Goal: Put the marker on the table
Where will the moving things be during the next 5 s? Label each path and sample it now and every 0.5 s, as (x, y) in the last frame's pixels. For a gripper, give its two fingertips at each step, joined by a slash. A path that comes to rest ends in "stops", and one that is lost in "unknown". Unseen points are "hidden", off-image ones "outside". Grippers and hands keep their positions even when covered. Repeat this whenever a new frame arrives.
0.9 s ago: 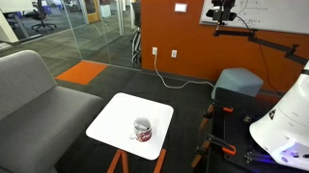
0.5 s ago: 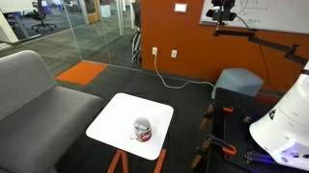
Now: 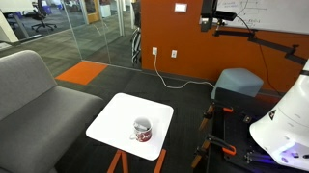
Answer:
white marker with black cap: (141, 127) (141, 127) (141, 127) (141, 127) (141, 127) (141, 127) (141, 127) (141, 127) (141, 127) (141, 124) (140, 111)
gripper: (207, 29)/(203, 31) (171, 74)/(173, 86) (152, 104)/(155, 121) (151, 102)/(155, 119) (146, 103)/(150, 118) (141, 115)/(142, 121) (141, 119)/(142, 126) (142, 122)/(143, 128) (143, 124)/(143, 129) (142, 124)/(142, 127) (138, 110)/(139, 113)

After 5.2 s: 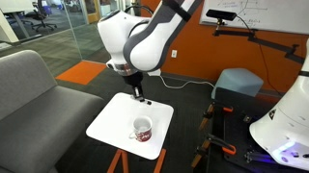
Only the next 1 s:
white marker with black cap: (141, 100) (139, 97) (134, 110)
gripper: (141, 98)/(142, 101) (141, 95)/(141, 98) (134, 108)/(135, 110)

